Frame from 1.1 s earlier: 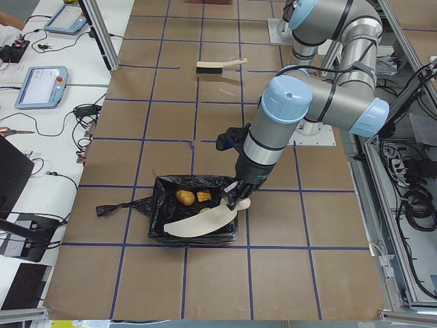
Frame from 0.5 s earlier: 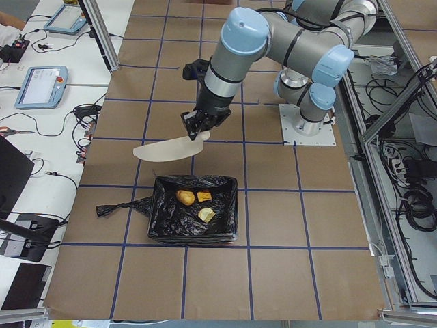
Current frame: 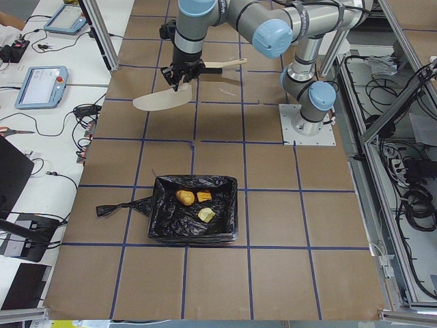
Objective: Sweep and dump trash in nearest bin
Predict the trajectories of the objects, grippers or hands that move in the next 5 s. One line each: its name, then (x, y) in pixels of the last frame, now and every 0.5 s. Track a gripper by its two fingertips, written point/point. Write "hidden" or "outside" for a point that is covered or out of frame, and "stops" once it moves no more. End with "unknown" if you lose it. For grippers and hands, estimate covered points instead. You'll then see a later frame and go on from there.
beige dustpan: (165, 99) (159, 88) (154, 77) (151, 69) (154, 68) (156, 67) (161, 65) (166, 63) (171, 61) stops
robot's left gripper: (176, 90)/(184, 88) (167, 71)/(174, 69) (163, 61)/(168, 58) (165, 52)/(168, 47) (168, 53)/(170, 49) (172, 53)/(174, 49) (177, 52)/(178, 48) (185, 48)/(186, 44) (190, 52)/(192, 48) (193, 53)/(196, 44) (189, 55)/(192, 43)

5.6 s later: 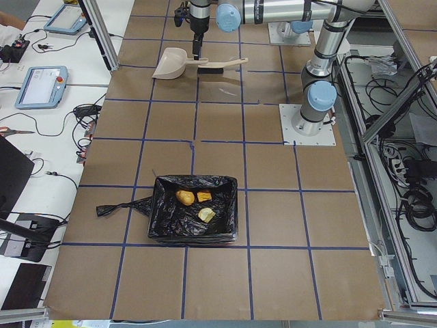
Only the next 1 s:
robot's left gripper: (196, 60)/(200, 48) (205, 53)/(208, 40) (199, 46)/(200, 33)

